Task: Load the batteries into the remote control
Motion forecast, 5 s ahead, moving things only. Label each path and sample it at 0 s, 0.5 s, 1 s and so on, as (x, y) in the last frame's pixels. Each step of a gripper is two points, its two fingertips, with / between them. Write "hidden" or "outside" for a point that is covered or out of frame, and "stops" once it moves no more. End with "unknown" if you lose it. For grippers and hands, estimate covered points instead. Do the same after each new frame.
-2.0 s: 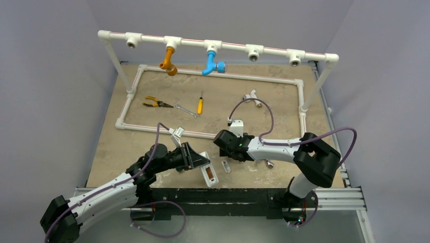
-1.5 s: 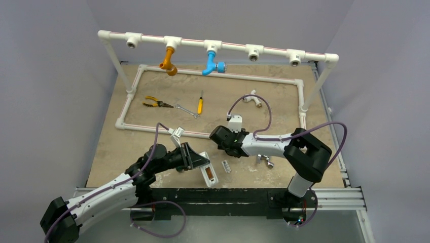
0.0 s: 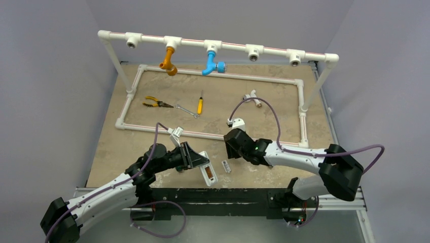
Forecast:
robot's left gripper: (207, 160)/(209, 160) (206, 160)/(208, 160) (206, 160)/(207, 160) (206, 160)/(208, 160) (205, 157)/(206, 158) (203, 157)/(204, 159) (203, 158)/(204, 160) (205, 162)/(205, 165) stops
robot's right gripper: (228, 150)/(235, 148) (232, 160)/(239, 156) (234, 158)/(246, 152) (237, 149)/(248, 152) (240, 149)/(252, 153) (240, 150)/(250, 157) (237, 151)/(247, 159) (236, 151)/(246, 160) (237, 151)/(247, 159) (238, 150)/(248, 158) (235, 154)/(241, 160)

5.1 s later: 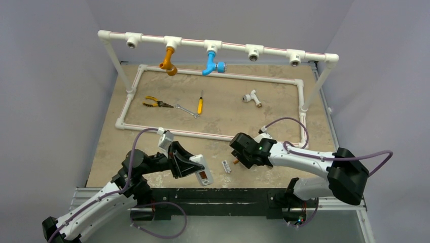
white remote control: (201, 171) (201, 169) (201, 168) (201, 168) (201, 168) (201, 167) (201, 167) (203, 166) (207, 163) (212, 160) (212, 156)
orange battery: (238, 161) hidden hidden hidden hidden hidden hidden hidden hidden (226, 147) (222, 152)
robot's left gripper: (204, 163)/(204, 166) (204, 161)/(204, 164) (204, 161)/(204, 164) (203, 161)/(204, 163) (204, 160)/(204, 163) (204, 160)/(204, 163) (203, 160)/(204, 163) (203, 159)/(204, 161) (206, 155)/(207, 156) (212, 151)/(212, 152) (213, 148)/(214, 148)
robot's right gripper: (234, 154)/(241, 160) (234, 159)/(239, 163) (234, 161)/(235, 163) (237, 163)/(237, 163) (235, 163)/(237, 163) (232, 163)/(237, 163) (235, 161)/(237, 161) (237, 161)/(237, 161) (238, 152)/(238, 152) (227, 149)/(227, 149) (223, 153)/(223, 153)

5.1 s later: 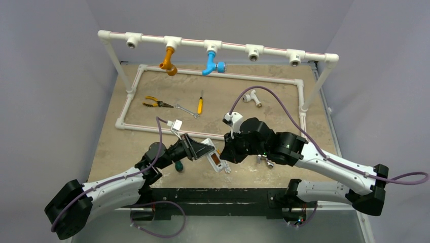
orange battery: (220, 153) (218, 155) (217, 156) (216, 156) (216, 156) (216, 156) hidden hidden (219, 162) stops
robot's right gripper: (221, 156)/(221, 156) (219, 160)/(219, 160) (218, 160)/(218, 160) (218, 160)/(218, 160) (218, 159)/(218, 159) (216, 159)/(218, 158) (215, 160)/(218, 158) (213, 160)/(222, 154) (215, 150)/(228, 137) (217, 156)/(219, 142) (218, 155)/(217, 140)

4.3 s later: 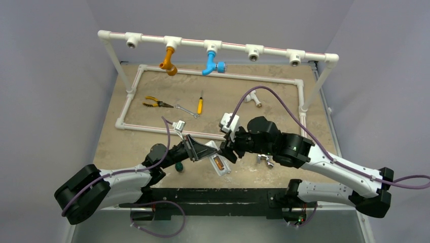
robot's right gripper: (217, 151)/(223, 139) (216, 163)/(215, 148) (218, 153)/(215, 137) (228, 164)/(224, 150) (227, 168)/(223, 158) (224, 172)/(220, 163) (222, 171)/(219, 164) (221, 170)/(218, 163) stops

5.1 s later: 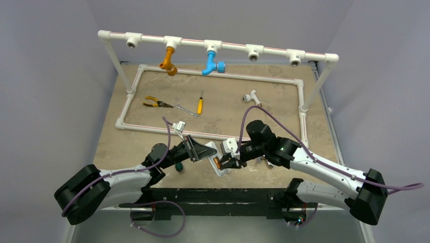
orange battery: (218, 163) (217, 163) (217, 163) (217, 163) (218, 163) (218, 162) (216, 163) (213, 165) (212, 167) stops
robot's right gripper: (219, 167)/(219, 164) (219, 168)/(218, 164) (218, 168)/(217, 164) (218, 167)/(217, 164) (216, 161)/(215, 159) (215, 159)/(215, 158) (217, 154)/(217, 148) (237, 135)/(246, 131) (254, 139)/(267, 140) (252, 142)/(263, 143) (253, 145)/(264, 147)

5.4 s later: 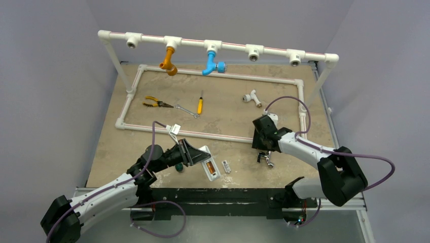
robot's right gripper: (256, 145)/(263, 146) (252, 146)/(259, 146) (241, 152)/(248, 152) (236, 156)/(246, 157) (231, 157)/(240, 153) (229, 158)/(236, 149) (234, 163)/(239, 155) (236, 161)/(239, 156) (235, 161)/(239, 154) (237, 163)/(241, 157) (241, 166)/(244, 161)

